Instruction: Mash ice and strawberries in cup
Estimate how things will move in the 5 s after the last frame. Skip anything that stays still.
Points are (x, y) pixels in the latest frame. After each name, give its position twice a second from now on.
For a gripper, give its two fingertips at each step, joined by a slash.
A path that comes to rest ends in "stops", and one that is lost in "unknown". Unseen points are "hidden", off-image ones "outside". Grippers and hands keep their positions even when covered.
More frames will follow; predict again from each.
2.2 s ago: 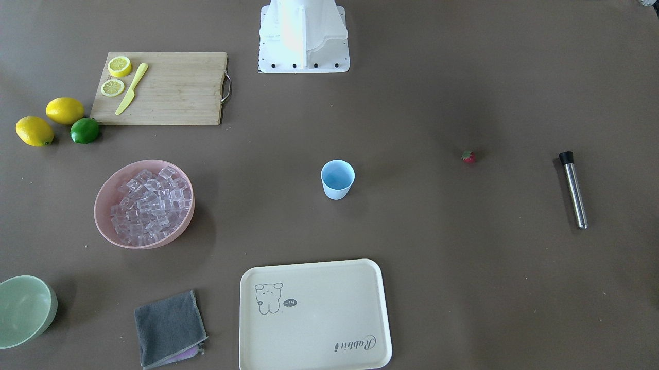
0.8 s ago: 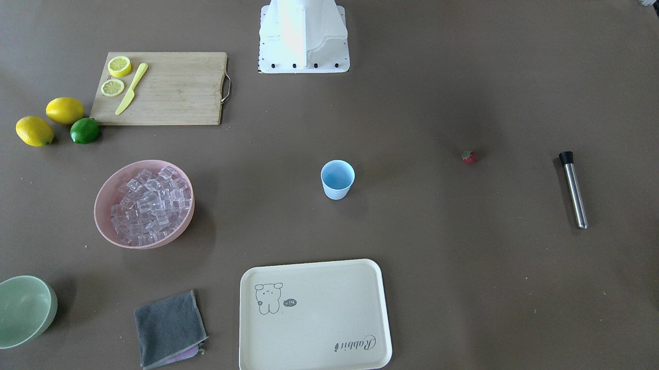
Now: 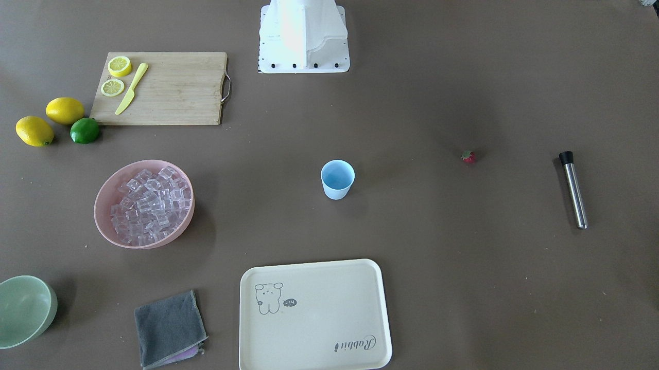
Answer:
robot's left gripper: outside outside outside outside outside outside outside/(658, 212) stops
robot's right gripper: outside outside (143, 189)/(98, 194) (179, 187)/(137, 193) (179, 191)/(138, 197) (176, 194)/(134, 199) (173, 196)/(132, 202) (179, 197)/(139, 202) (180, 199)/(140, 204) stops

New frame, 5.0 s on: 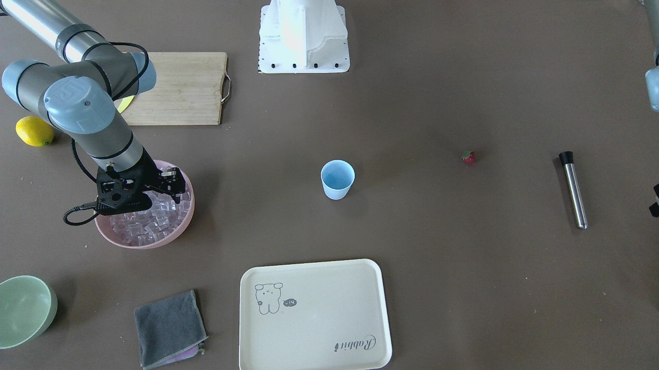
clear ice cube: (162, 205) (161, 205) (161, 205) (160, 205) (159, 205) (157, 205) (157, 204) (159, 203) (159, 203) (159, 203) (184, 197)
robot's right gripper: (178, 200)/(144, 205) (177, 201)/(146, 205) (172, 201)/(155, 204) (168, 203)/(157, 204) (169, 202)/(154, 204) (159, 203)/(157, 203) (167, 201)/(150, 204) (173, 200)/(148, 204) (173, 199)/(153, 202) (168, 200)/(157, 202) (165, 201)/(155, 203)

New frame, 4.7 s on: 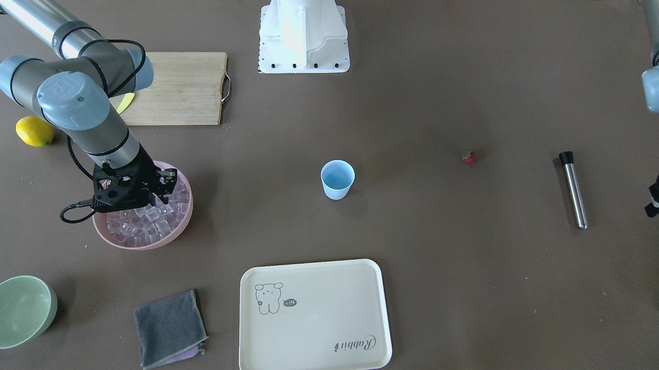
clear ice cube: (160, 202) (206, 191) (253, 180) (299, 171) (340, 170) (346, 173) hidden hidden hidden hidden hidden
robot's left gripper: outside/(650, 214) outside/(650, 214) outside/(646, 214) outside/(638, 215) outside/(624, 215) outside/(618, 216) outside/(616, 215) outside/(613, 216) (652, 227)/(604, 216) (645, 227)/(597, 215) (642, 228)/(595, 216)
robot's right gripper: (166, 201)/(156, 202) (161, 199)/(150, 201) (214, 183)/(203, 185) (312, 168)/(301, 169) (353, 170)/(343, 171) (351, 176)/(341, 177) (352, 177)/(335, 179) (284, 203)/(238, 207) (181, 206)/(135, 215) (168, 201)/(125, 214) (178, 200)/(140, 214)

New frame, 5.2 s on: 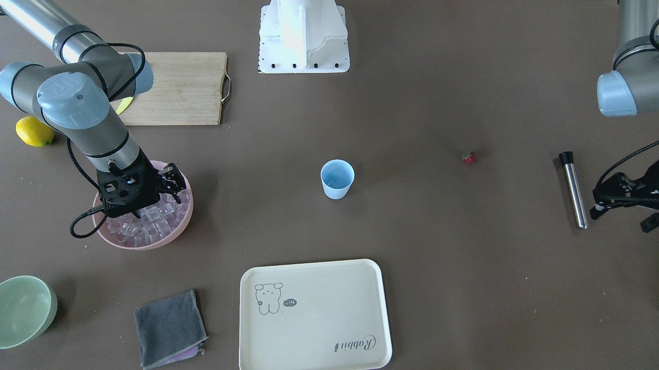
robot's right gripper: (178, 202)/(141, 215) (179, 207)/(143, 220) (178, 209)/(146, 220) (172, 212)/(151, 220) (173, 212)/(152, 219) (173, 212)/(156, 217) (164, 213)/(164, 213) (163, 214)/(161, 215) (175, 209)/(144, 219) (178, 207)/(144, 219) (181, 206)/(149, 217)

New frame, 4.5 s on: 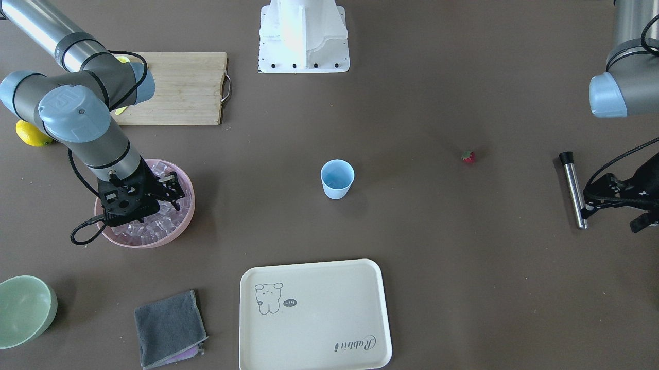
clear ice cube: (164, 212) (164, 212) (165, 212) (165, 212) (165, 212) (165, 212) (165, 213) (165, 212) (166, 212) (216, 202) (272, 191)
robot's right gripper: (178, 208)/(143, 219) (181, 206)/(149, 217) (180, 206)/(148, 217) (179, 206)/(148, 216) (176, 208)/(153, 216) (176, 209)/(155, 215) (172, 210)/(158, 214) (170, 210)/(159, 214) (172, 210)/(161, 213) (219, 199)/(207, 201) (303, 180)/(291, 182)

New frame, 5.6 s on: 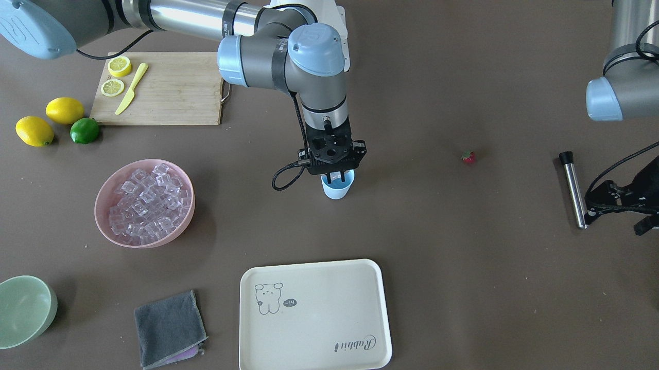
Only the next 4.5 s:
robot's left gripper: (635, 231)/(588, 221) (635, 232)/(587, 221) (634, 233)/(586, 222) (630, 233)/(583, 222) (620, 232)/(573, 221) (614, 232)/(568, 219) (610, 233)/(564, 220) (606, 233)/(561, 220) stops
robot's right gripper: (341, 181)/(330, 182) (345, 178)/(334, 180) (353, 176)/(326, 180) (298, 184)/(252, 192) (172, 210)/(127, 223) (155, 212)/(110, 225) (167, 207)/(125, 220) (168, 203)/(127, 215) (167, 202)/(131, 213) (160, 205)/(147, 209)

